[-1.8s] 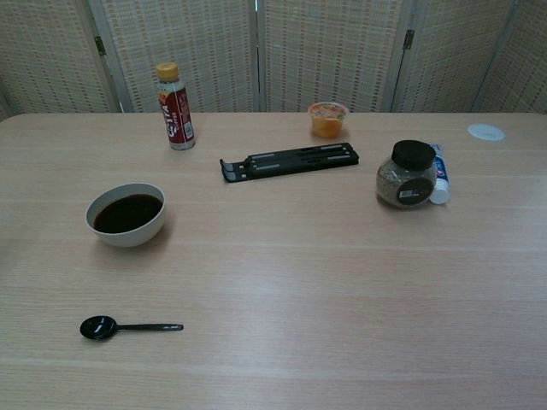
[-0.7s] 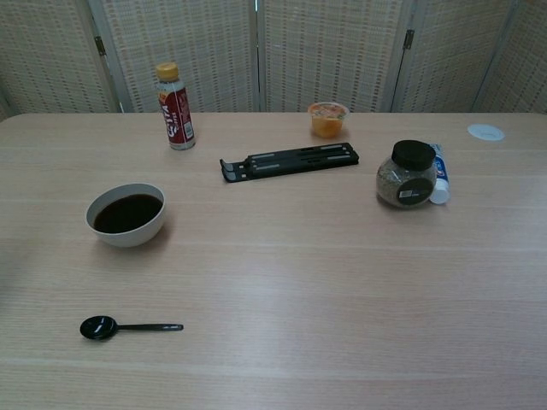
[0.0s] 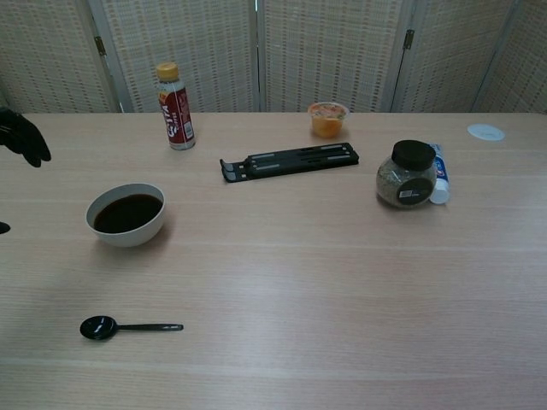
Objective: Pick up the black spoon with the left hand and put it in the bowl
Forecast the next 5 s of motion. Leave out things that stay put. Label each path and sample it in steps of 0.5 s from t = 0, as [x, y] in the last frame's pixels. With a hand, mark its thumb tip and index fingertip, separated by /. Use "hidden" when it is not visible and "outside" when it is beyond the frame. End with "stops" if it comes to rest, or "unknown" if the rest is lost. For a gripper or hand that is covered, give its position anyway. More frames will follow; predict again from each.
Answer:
black plastic spoon: [128, 327] [128, 327] [128, 327] [128, 327] [128, 327] [123, 321] [115, 311] stops
left robot hand: [9, 228]/[48, 159] [68, 280]/[109, 225] [96, 325]/[132, 278] [111, 344]/[144, 302] [115, 339]/[146, 299] [112, 328]/[139, 290] [104, 315]/[129, 279] [108, 313]/[129, 284] [117, 319]/[135, 295] [126, 322]/[140, 303] [132, 323]/[142, 307]

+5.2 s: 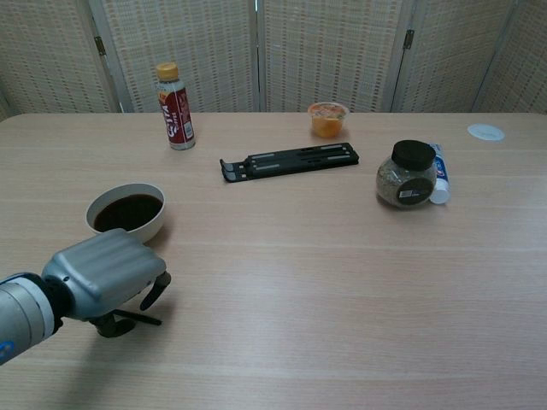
black plastic spoon: [115, 311] [114, 311] [114, 310] [113, 308] [110, 306] [111, 264] [127, 190] [143, 184] [154, 190] [136, 201] [147, 204]
left robot hand: [133, 323]/[143, 308] [134, 321]/[141, 313] [133, 321]/[138, 314] [129, 321]/[134, 315] [125, 319]/[130, 313] [127, 271]/[132, 262] [138, 181]/[141, 173] [152, 171]/[154, 164] [162, 175]/[163, 169] [144, 189]/[145, 183] [160, 194]/[162, 188]

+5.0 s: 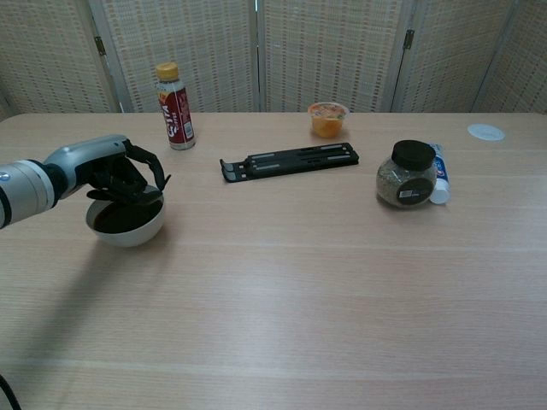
black plastic spoon: [147, 204] [128, 203] [125, 209] [136, 201] [118, 205] [140, 203] [133, 201] [140, 207] [138, 198] [131, 212] [145, 202]
left robot hand: [160, 194]/[162, 188] [141, 192]/[143, 186] [140, 199]/[142, 193] [150, 193]/[152, 187] [133, 197]/[136, 191] [155, 193]/[158, 188] [148, 191]/[150, 185] [156, 198]/[158, 192] [151, 188]/[154, 182] [148, 203]/[150, 197] [161, 194]/[163, 188]

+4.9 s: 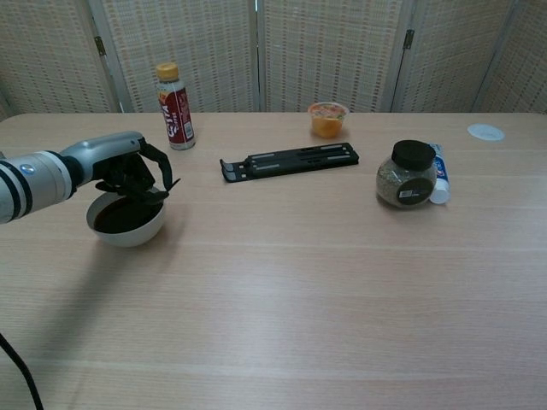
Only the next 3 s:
black plastic spoon: [150, 202] [125, 202] [138, 205] [124, 204] [138, 216] [143, 219] [143, 220]
left robot hand: [167, 195]/[168, 189] [140, 193]/[143, 187] [154, 197]/[156, 191] [139, 195]/[142, 189] [132, 196]/[142, 147] [77, 169]/[93, 105] outside

